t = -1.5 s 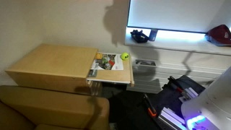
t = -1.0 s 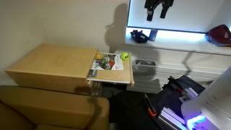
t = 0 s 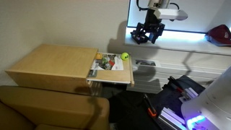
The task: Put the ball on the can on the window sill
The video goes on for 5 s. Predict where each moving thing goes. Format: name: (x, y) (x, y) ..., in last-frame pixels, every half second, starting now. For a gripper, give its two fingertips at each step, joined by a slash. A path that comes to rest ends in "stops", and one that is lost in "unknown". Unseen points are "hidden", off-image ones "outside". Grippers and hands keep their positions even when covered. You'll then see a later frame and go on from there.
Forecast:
gripper: (152, 42)/(139, 43) (137, 42)/(125, 40) (135, 45)/(123, 43) (132, 51)/(121, 48) (132, 52)/(122, 47) (132, 54)/(123, 49) (129, 54)/(122, 50) (129, 56)/(121, 51) (129, 59)/(121, 54) (129, 58)/(124, 55) (129, 58)/(124, 55)

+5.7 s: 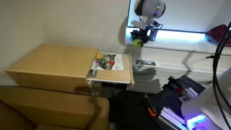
yellow-green tennis ball: (138, 43) (157, 25) (161, 19) (162, 17) (160, 21) (154, 24) (156, 25) (157, 26) (158, 27) (156, 24) (153, 22)
gripper: (142, 46)/(137, 44) (160, 29)/(156, 25) (163, 24)/(158, 20) (164, 21)/(162, 17) (162, 25)/(160, 21) (155, 29)/(153, 25) (158, 28)/(156, 24) (158, 30)/(157, 26) (160, 30)/(159, 26) (158, 29)/(157, 25) (154, 25)/(153, 21)

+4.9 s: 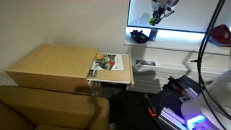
yellow-green tennis ball: (152, 22) (155, 23) (157, 25) (158, 26) (158, 27) (158, 27) (157, 27) stops
gripper: (154, 25)/(152, 21) (156, 26)/(154, 23) (159, 28)/(157, 24) (161, 29)/(159, 26) (160, 31)/(158, 27) (160, 30)/(158, 27) (160, 30)/(158, 26) (160, 30)/(157, 25) (161, 30)/(158, 24) (165, 22)/(162, 16) (168, 13)/(167, 6)

